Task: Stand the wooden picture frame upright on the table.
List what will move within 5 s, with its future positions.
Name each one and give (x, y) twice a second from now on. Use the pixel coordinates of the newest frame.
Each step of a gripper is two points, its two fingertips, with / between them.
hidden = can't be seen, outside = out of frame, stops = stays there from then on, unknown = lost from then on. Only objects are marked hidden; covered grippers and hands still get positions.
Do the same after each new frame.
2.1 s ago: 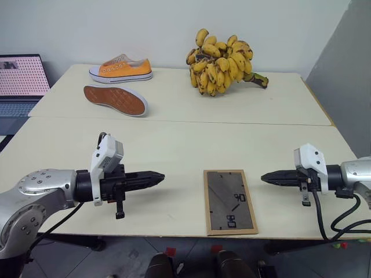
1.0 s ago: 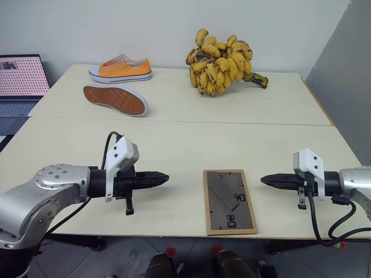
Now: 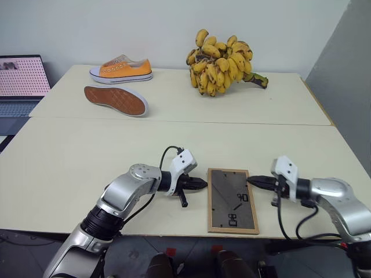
wooden picture frame: (231, 200) (232, 200) (229, 198) (219, 189) (203, 176) (197, 171) stops
left gripper: (208, 185)/(208, 183) (201, 178)/(201, 177) (201, 178)/(201, 177) (196, 173)/(196, 171) (187, 158)/(187, 156) (175, 156)/(175, 154) (163, 167)/(163, 165) (162, 180)/(161, 180) (170, 172)/(169, 174) (180, 173)/(176, 175) (181, 171)/(177, 173)
right gripper: (246, 180)/(247, 178) (243, 179)/(243, 178) (252, 188)/(253, 186) (238, 178)/(239, 176) (224, 168)/(224, 166) (224, 163)/(225, 161) (231, 162)/(232, 161) (230, 172)/(230, 171) (235, 174)/(236, 173) (230, 171)/(231, 169) (218, 162)/(220, 160)

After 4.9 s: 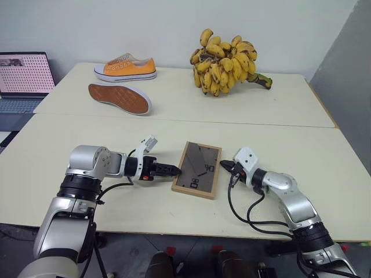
wooden picture frame: (198, 170) (195, 169) (194, 169) (195, 168) (188, 164) (190, 161) (191, 154) (183, 118) (193, 120) (197, 119) (197, 117)
left gripper: (181, 171)/(177, 173) (182, 170)/(178, 173) (182, 170)/(178, 173) (184, 170)/(180, 173) (184, 168)/(180, 171) (180, 163)/(179, 165) (181, 153)/(179, 155) (172, 122)/(170, 124) (181, 125)/(180, 127) (185, 123)/(183, 125) (185, 120)/(184, 122)
right gripper: (220, 163)/(221, 161) (219, 163)/(220, 161) (227, 171)/(228, 169) (215, 170)/(216, 168) (206, 163)/(207, 161) (208, 154)/(209, 152) (224, 155)/(225, 154) (248, 138)/(248, 137) (209, 93)/(223, 85) (193, 103)/(204, 96) (191, 107)/(202, 100)

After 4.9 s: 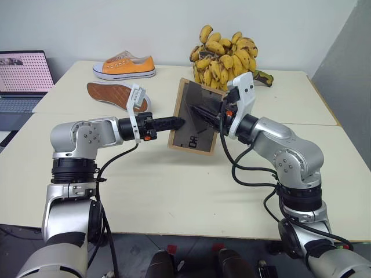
wooden picture frame: (197, 117) (195, 115) (193, 113) (193, 111) (190, 114) (194, 135) (194, 133) (196, 128) stops
left gripper: (185, 120)/(184, 123) (184, 118)/(183, 121) (183, 116)/(181, 118) (183, 114)/(181, 116) (179, 115)/(177, 118) (182, 133)/(180, 135) (182, 131)/(180, 133) (184, 127)/(182, 130) (185, 127)/(183, 129) (185, 126)/(184, 129) (172, 130)/(168, 128)
right gripper: (190, 107)/(202, 100) (193, 106)/(205, 99) (196, 105)/(208, 98) (201, 106)/(212, 98) (235, 122)/(251, 99) (237, 119)/(238, 125) (227, 112)/(224, 126) (220, 113)/(216, 127) (219, 113)/(217, 124) (218, 113)/(217, 121) (216, 113)/(216, 120)

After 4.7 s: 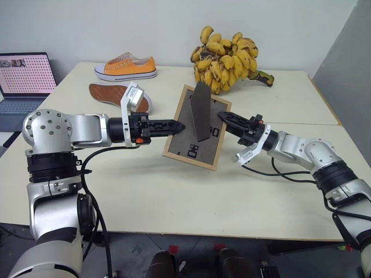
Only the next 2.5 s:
wooden picture frame: (198, 127) (195, 126) (190, 122) (179, 113) (184, 137) (187, 136)
left gripper: (185, 126)/(184, 129) (164, 132)/(158, 128) (141, 145)/(131, 135) (120, 177)/(105, 166) (116, 172)/(100, 160) (133, 166)/(117, 154)
right gripper: (217, 114)/(217, 120) (214, 113)/(215, 120) (207, 117)/(208, 121) (186, 140)/(191, 131) (187, 161)/(193, 153) (198, 167)/(205, 157)

